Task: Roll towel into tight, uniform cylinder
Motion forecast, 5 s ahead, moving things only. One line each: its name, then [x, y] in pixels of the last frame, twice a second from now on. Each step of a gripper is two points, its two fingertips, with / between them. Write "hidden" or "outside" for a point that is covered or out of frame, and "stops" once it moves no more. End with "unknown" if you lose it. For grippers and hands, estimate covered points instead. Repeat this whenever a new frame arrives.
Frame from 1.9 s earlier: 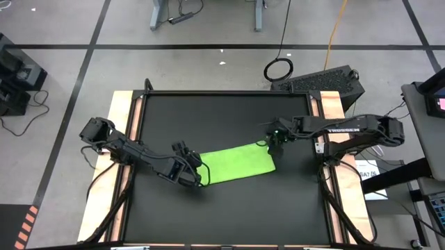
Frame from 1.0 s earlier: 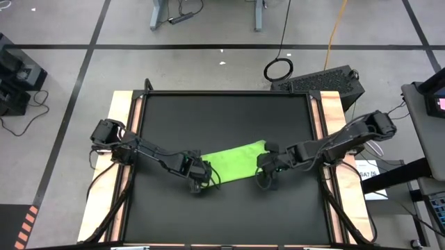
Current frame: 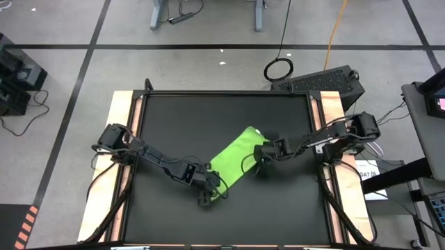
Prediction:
left gripper: [212, 189]/[211, 182] [217, 190]/[215, 183] [218, 191]/[217, 183] [218, 191]/[217, 183] [218, 191]/[217, 183] [219, 191]/[217, 184] [219, 191]/[217, 184] [219, 192]/[218, 184] [219, 192]/[218, 184] [219, 193]/[218, 185] [220, 198]/[217, 186]
right gripper: [259, 162]/[259, 155] [255, 155]/[256, 148] [249, 164]/[250, 157] [242, 183]/[244, 174] [235, 202]/[237, 192] [233, 208]/[234, 199] [234, 206]/[234, 197] [235, 204]/[234, 197] [235, 203]/[236, 199] [237, 205]/[238, 202] [241, 207]/[242, 204]

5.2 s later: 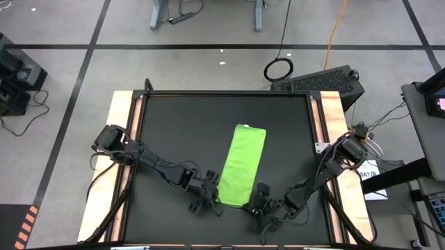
left gripper: [220, 200]/[217, 187] [221, 198]/[218, 189] [222, 195]/[219, 191] [222, 195]/[220, 191] [222, 192]/[221, 188] [220, 188]/[219, 184] [221, 185]/[221, 182] [222, 184]/[221, 181] [221, 186]/[220, 183] [219, 189]/[218, 186] [217, 191]/[216, 188]
right gripper: [243, 208]/[244, 205] [244, 207]/[245, 205] [244, 207]/[246, 205] [247, 209]/[249, 206] [252, 210]/[254, 204] [254, 215]/[255, 204] [250, 215]/[249, 205] [247, 212]/[245, 205] [244, 211]/[244, 207] stops

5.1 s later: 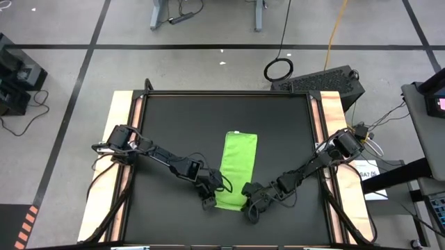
right gripper: [241, 210]/[243, 206] [246, 214]/[247, 207] [250, 218]/[251, 207] [247, 217]/[249, 206] [244, 216]/[246, 206] [243, 216]/[245, 206] [241, 215]/[244, 206] [240, 215]/[243, 206] [239, 211]/[242, 206] [238, 206]/[241, 203] [241, 212]/[243, 208]

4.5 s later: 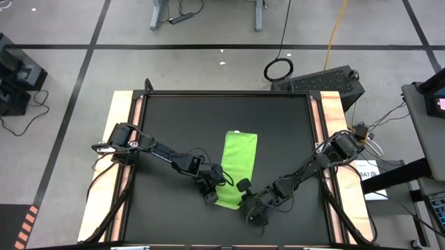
green folded towel: [236, 171] [238, 175] [240, 179] [241, 180] [241, 179] [241, 179] [241, 179] [241, 179] [241, 181] stops
left gripper: [218, 190]/[217, 186] [220, 194]/[218, 188] [221, 198]/[218, 189] [221, 203]/[218, 193] [222, 207]/[218, 196] [223, 201]/[219, 194] [225, 198]/[221, 193] stops
right gripper: [238, 206]/[241, 203] [241, 212]/[243, 208] [244, 218]/[246, 214] [243, 217]/[245, 213] [242, 214]/[243, 211] [241, 214]/[243, 210] [241, 214]/[243, 210] [241, 215]/[243, 211] [243, 219]/[245, 216] [245, 220]/[246, 217] [248, 223]/[249, 219]

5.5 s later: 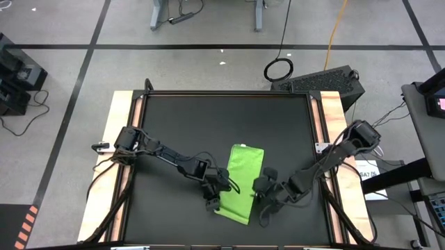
green folded towel: [241, 183] [241, 180] [241, 173] [242, 163] stops
left gripper: [221, 197]/[220, 194] [222, 194]/[221, 190] [223, 187]/[223, 183] [226, 179]/[225, 176] [226, 178]/[225, 174] [226, 178]/[225, 174] [226, 178]/[225, 174] [226, 178]/[225, 174] [226, 178]/[225, 174] [225, 178]/[224, 172] [223, 183]/[222, 173]
right gripper: [254, 202]/[253, 192] [253, 189]/[252, 181] [251, 175]/[251, 168] [253, 164]/[252, 157] [257, 171]/[257, 161] [257, 192]/[257, 181] [250, 202]/[250, 191] [249, 200]/[248, 191] [251, 199]/[249, 192] [251, 198]/[251, 194] [250, 201]/[251, 198]

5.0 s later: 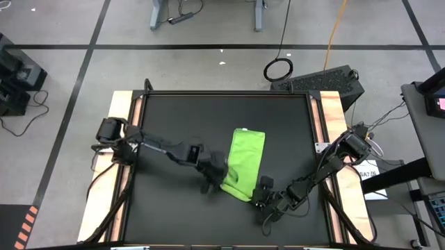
left gripper: [223, 183]/[222, 173] [224, 189]/[222, 178] [227, 190]/[223, 181] [226, 186]/[224, 181] [224, 187]/[222, 183] [221, 187]/[220, 183] [222, 183]/[221, 178] stops

